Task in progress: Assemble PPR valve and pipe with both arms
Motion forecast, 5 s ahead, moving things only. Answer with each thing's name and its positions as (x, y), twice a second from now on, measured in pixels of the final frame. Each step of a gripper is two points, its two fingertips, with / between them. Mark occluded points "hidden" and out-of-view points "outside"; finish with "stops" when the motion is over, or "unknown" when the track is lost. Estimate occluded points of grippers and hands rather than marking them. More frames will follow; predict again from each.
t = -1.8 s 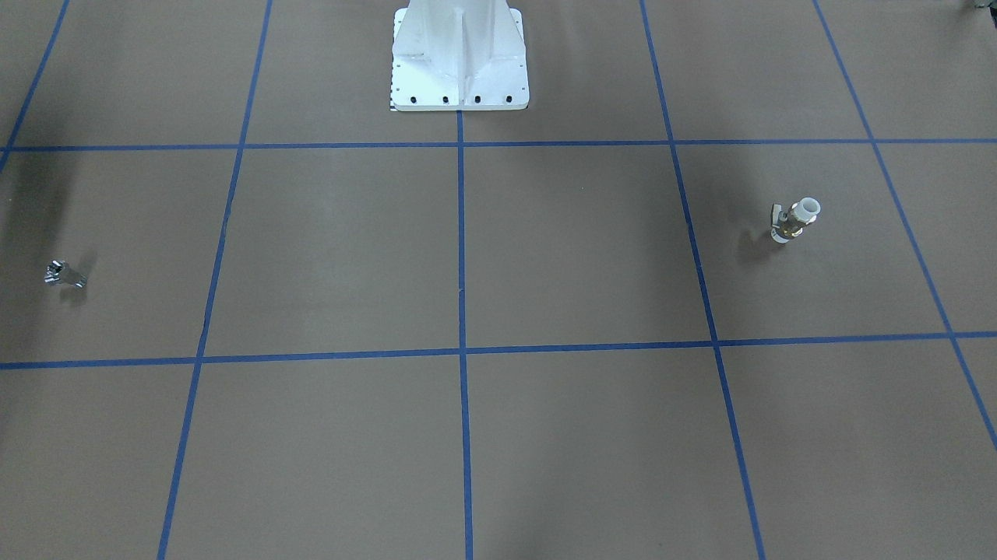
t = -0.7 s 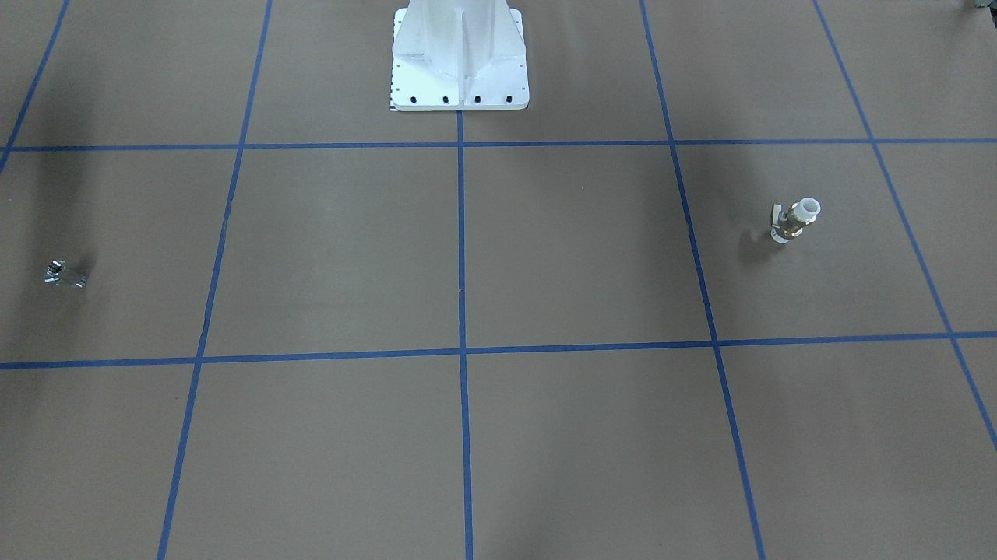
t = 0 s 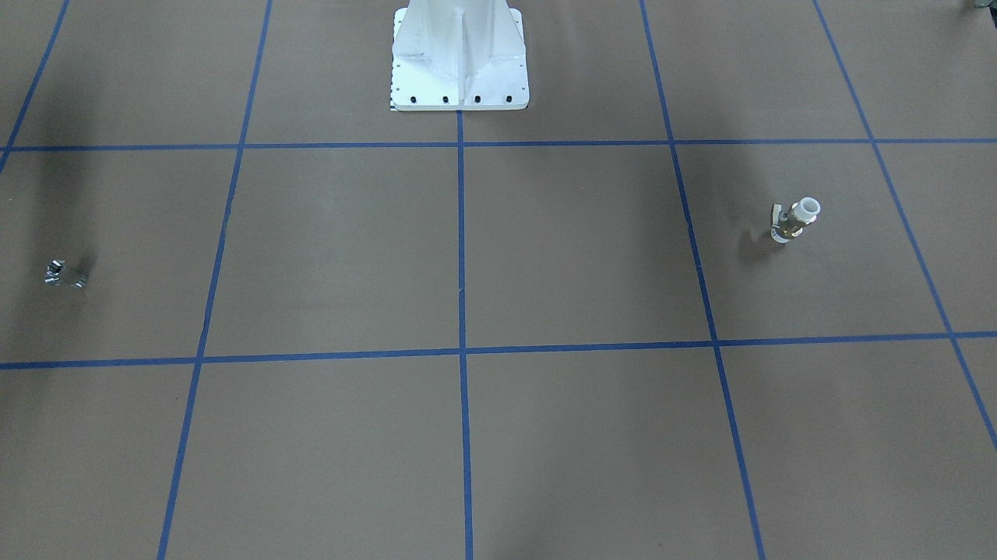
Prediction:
white and brass PPR valve: (795, 219) (795, 219) (795, 219) (795, 219) (795, 219) (779, 222) (760, 225) (620, 251) (479, 278) (456, 288) (454, 295)
robot's left gripper: outside outside/(976, 198) (897, 217)/(843, 211) (834, 212)/(783, 208) (829, 209)/(782, 206) (809, 212)/(788, 211) (782, 214)/(761, 213) (642, 226)/(620, 226) (489, 260)/(466, 262) (457, 280)/(433, 283) (467, 283)/(444, 286)

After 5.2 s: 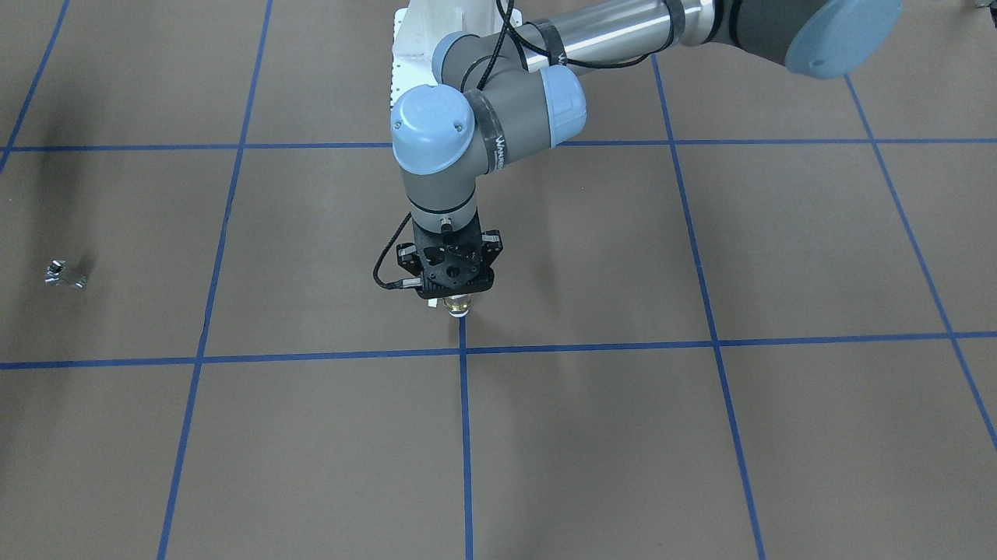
robot's left gripper: (468, 284)/(445, 287) (473, 287)/(450, 290) (472, 286)/(450, 290) (471, 286)/(449, 289) (483, 281)/(434, 288) (499, 269)/(445, 274) (591, 236)/(540, 236) (625, 237)/(574, 235) stops
robot's right gripper: outside outside outside outside outside outside (67, 254)/outside (80, 289)/(20, 292) (69, 279)/(10, 279) (83, 272)/(26, 273) (81, 269)/(45, 270)

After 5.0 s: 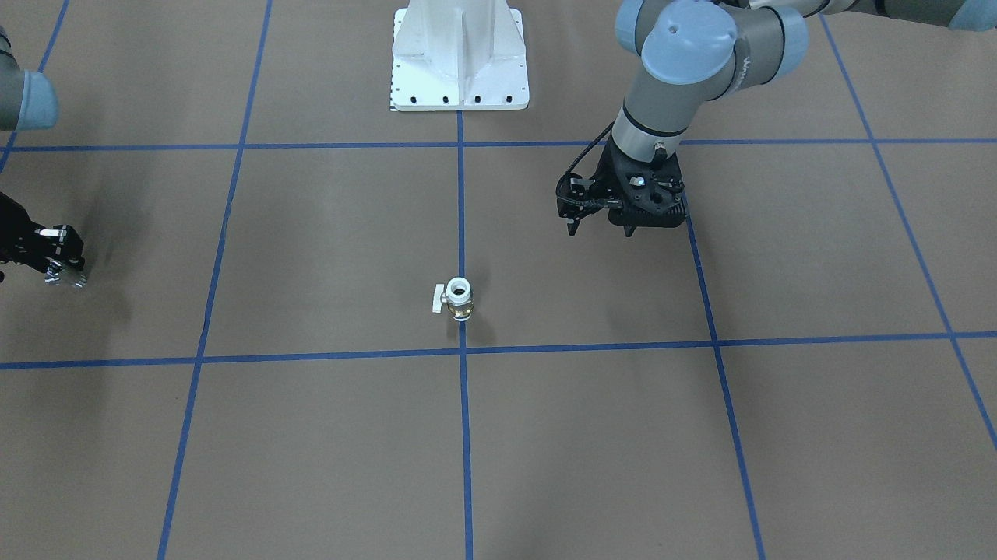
small metal pipe fitting: (64, 275) (71, 275) (149, 273) (267, 269) (385, 265) (414, 266) (436, 268) (449, 270) stops
robot's left gripper: (625, 235)/(573, 234) (625, 234)/(573, 232) (651, 227)/(599, 224) (758, 226)/(705, 219) (807, 236)/(747, 229) (824, 243)/(763, 235) stops
robot's right gripper: (81, 269)/(45, 270) (74, 268)/(56, 269) (106, 282)/(89, 283) (237, 297)/(220, 294) (391, 261)/(374, 259) (448, 258)/(431, 255) (457, 265)/(440, 261) (462, 266)/(445, 263) stops

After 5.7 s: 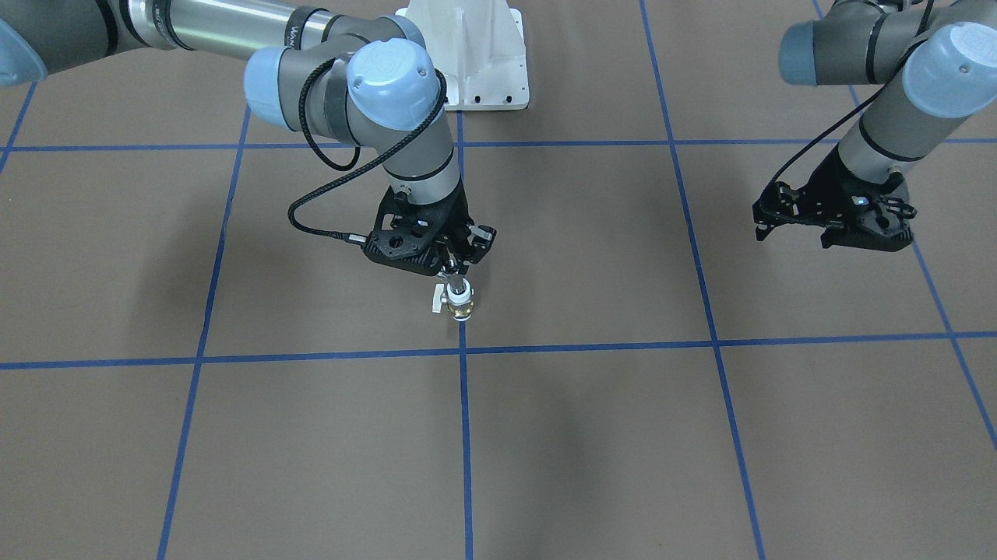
robot's right gripper: (464, 274)/(448, 270) (464, 276)/(448, 272) (466, 278)/(450, 274) (467, 282)/(450, 277) (466, 283)/(449, 279) (470, 284)/(445, 278) (483, 286)/(447, 277) (485, 286)/(448, 277) (492, 276)/(434, 261) (417, 247)/(357, 238) (241, 254)/(176, 253)

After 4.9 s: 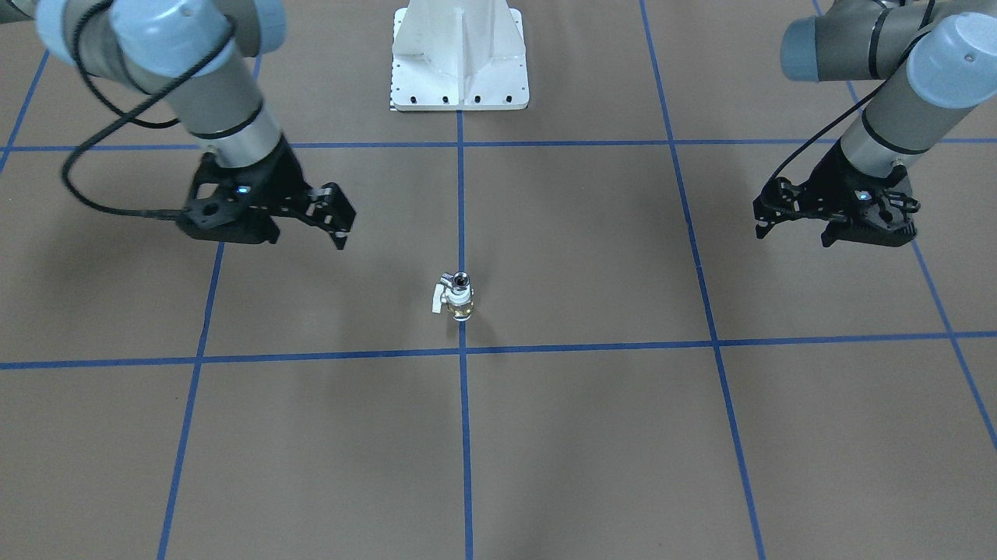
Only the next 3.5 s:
robot's left gripper: (828, 244)/(768, 235) (890, 239)/(830, 227) (976, 239)/(914, 226) outside/(939, 228) outside/(951, 229) outside/(947, 228) (995, 227)/(941, 220) (995, 222)/(941, 214)
robot's right gripper: (287, 251)/(224, 248) (67, 261)/outside outside outside outside outside outside outside

